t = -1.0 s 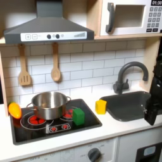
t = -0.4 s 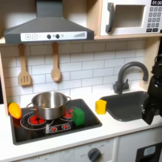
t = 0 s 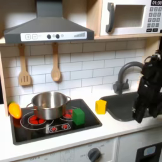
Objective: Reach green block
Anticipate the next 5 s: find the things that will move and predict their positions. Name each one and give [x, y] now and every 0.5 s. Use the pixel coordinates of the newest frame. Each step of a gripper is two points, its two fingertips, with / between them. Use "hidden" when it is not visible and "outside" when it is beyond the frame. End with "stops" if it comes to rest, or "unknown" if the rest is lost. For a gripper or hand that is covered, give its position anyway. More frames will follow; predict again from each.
gripper: [137, 120]/[150, 115] [121, 115]/[133, 111] [107, 112]/[120, 108] [96, 110]/[109, 106] [88, 108]/[100, 104] [81, 109]/[93, 105] [74, 110]/[86, 107] [71, 110]/[84, 107] [73, 111]/[85, 108] [74, 112]/[86, 108] [71, 114]/[83, 111]

